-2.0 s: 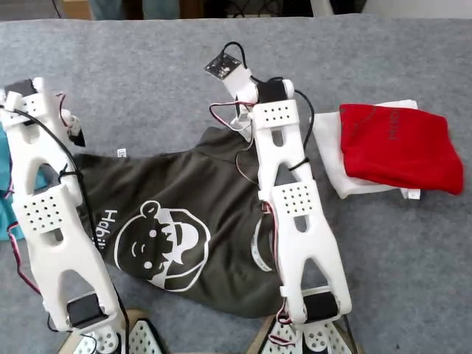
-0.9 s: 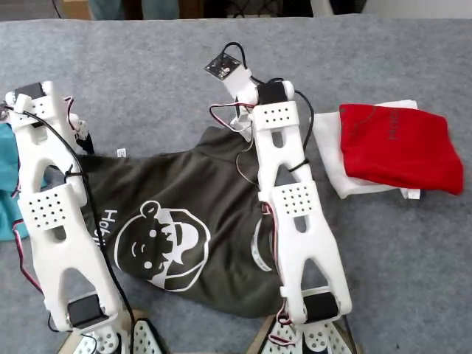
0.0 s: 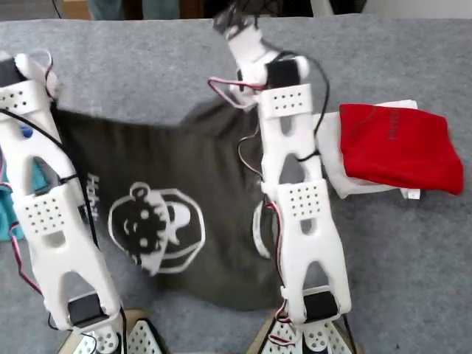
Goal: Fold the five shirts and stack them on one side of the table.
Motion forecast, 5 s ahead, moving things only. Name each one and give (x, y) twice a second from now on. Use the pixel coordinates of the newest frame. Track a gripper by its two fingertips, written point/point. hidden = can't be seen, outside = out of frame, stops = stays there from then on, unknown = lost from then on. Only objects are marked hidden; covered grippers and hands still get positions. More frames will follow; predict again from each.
dark olive printed T-shirt: (195, 199) (203, 129) (225, 146) (247, 163) (269, 181) (274, 183) (280, 190) (257, 184) (211, 153) (204, 138) (210, 154)
left gripper: (57, 112)/(52, 114) (33, 66)/(27, 74) (23, 111)/(18, 119) (14, 156)/(9, 164) (4, 201)/(0, 209) (1, 201)/(0, 210) (2, 213)/(0, 222) (11, 180)/(6, 186) (32, 94)/(24, 98) (63, 81)/(56, 84) (97, 130)/(90, 133)
right gripper: (254, 100)/(262, 97) (268, 1)/(279, 0) (325, 30)/(337, 30) (382, 59)/(395, 60) (440, 88)/(454, 90) (456, 79)/(466, 83) (456, 103)/(467, 107) (395, 79)/(408, 81) (288, 2)/(299, 0) (249, 9)/(258, 6) (255, 49)/(264, 46)

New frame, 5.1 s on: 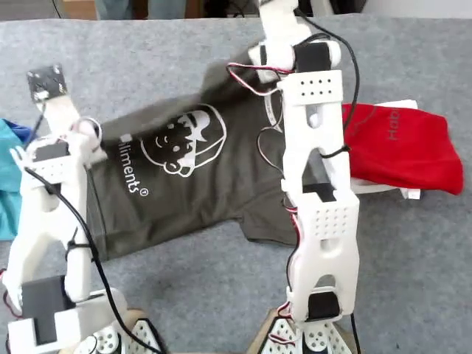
dark olive printed T-shirt: (211, 159) (218, 177) (218, 181) (212, 184) (210, 185) (208, 186) stops
left gripper: (102, 144)/(95, 146) (123, 199)/(116, 201) (120, 220)/(113, 221) (120, 235)/(109, 237) (105, 221)/(93, 224) (91, 206)/(77, 210) (81, 194)/(66, 199) (94, 193)/(80, 197) (106, 192)/(94, 195) (114, 192)/(103, 194) (114, 192)/(103, 194)
right gripper: (259, 64)/(267, 61) (290, 120)/(297, 117) (307, 171)/(314, 168) (310, 198)/(318, 195) (305, 194)/(318, 189) (300, 191)/(317, 184) (294, 193)/(315, 184) (280, 214)/(303, 202) (266, 235)/(291, 220) (263, 242)/(287, 226) (269, 238)/(291, 225)

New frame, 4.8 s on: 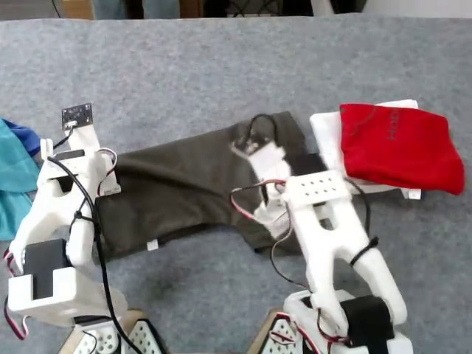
left gripper: (114, 192)/(103, 194) (114, 192)/(103, 194) (113, 193)/(102, 195) (110, 193)/(99, 195) (103, 196)/(91, 199) (115, 218)/(99, 217) (113, 245)/(99, 246) (100, 224)/(85, 223) (104, 194)/(91, 195) (105, 190)/(93, 192) (104, 189)/(92, 190)
right gripper: (269, 235)/(292, 220) (269, 244)/(289, 232) (284, 143)/(303, 135) (270, 135)/(284, 131) (283, 124)/(294, 122) (288, 116)/(300, 114) (288, 145)/(300, 144) (292, 126)/(304, 124) (288, 130)/(300, 128) (299, 167)/(310, 165) (299, 157)/(312, 155)

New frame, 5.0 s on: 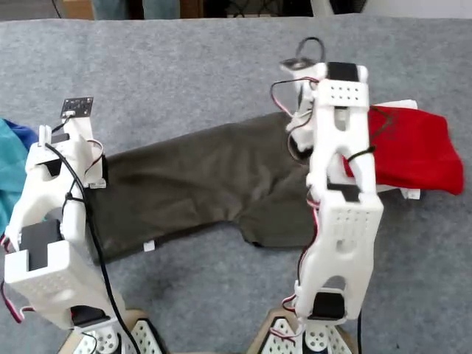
dark olive printed T-shirt: (205, 187) (205, 187) (205, 187) (204, 186) (201, 184) (194, 181) stops
left gripper: (104, 189)/(92, 190) (103, 189)/(91, 190) (103, 189)/(91, 190) (103, 189)/(91, 190) (103, 189)/(91, 190) (103, 189)/(91, 190) (103, 189)/(91, 190) (103, 189)/(91, 190) (103, 189)/(91, 190) (99, 189)/(88, 191) (83, 188)/(72, 193)
right gripper: (299, 157)/(312, 155) (299, 216)/(312, 197) (285, 251)/(296, 228) (282, 240)/(287, 228) (277, 217)/(282, 210) (261, 188)/(267, 182) (246, 166)/(255, 160) (249, 142)/(265, 135) (243, 166)/(257, 160) (245, 180)/(257, 174) (280, 157)/(293, 150)

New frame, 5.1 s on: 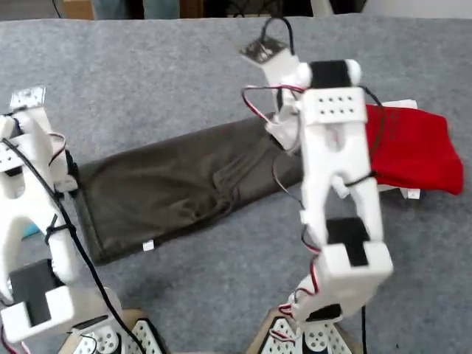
dark olive printed T-shirt: (192, 181) (192, 181) (192, 182) (193, 182) (193, 183) (193, 183) (195, 182) (202, 180) (209, 177) (216, 175) (222, 170)
left gripper: (80, 187)/(69, 193) (99, 217)/(70, 229) (100, 221)/(75, 233) (101, 225)/(79, 237) (101, 225)/(84, 236) (102, 219)/(90, 227) (109, 211)/(100, 215) (135, 192)/(127, 195) (162, 173)/(153, 174) (192, 157)/(183, 157) (235, 155)/(225, 154)
right gripper: (287, 153)/(300, 145) (299, 176)/(310, 170) (299, 177)/(310, 170) (299, 177)/(310, 170) (299, 177)/(310, 170) (299, 177)/(310, 170) (306, 173)/(317, 166) (338, 152)/(349, 146) (370, 131)/(381, 127) (399, 114)/(411, 110) (417, 112)/(429, 109)

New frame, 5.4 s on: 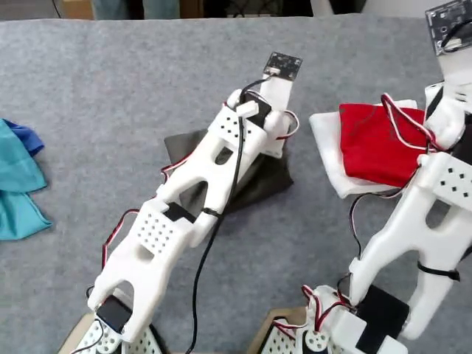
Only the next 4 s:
left gripper: (270, 153)/(259, 151) (225, 96)/(204, 91) (81, 93)/(63, 100) (107, 173)/(92, 182) (112, 179)/(98, 187) stops
right gripper: (431, 111)/(443, 108) (353, 113)/(366, 108) (229, 142)/(248, 133) (219, 150)/(235, 143) (223, 157)/(232, 152) (245, 169)/(254, 164) (282, 181)/(292, 176) (274, 177)/(285, 171) (266, 173)/(279, 167)

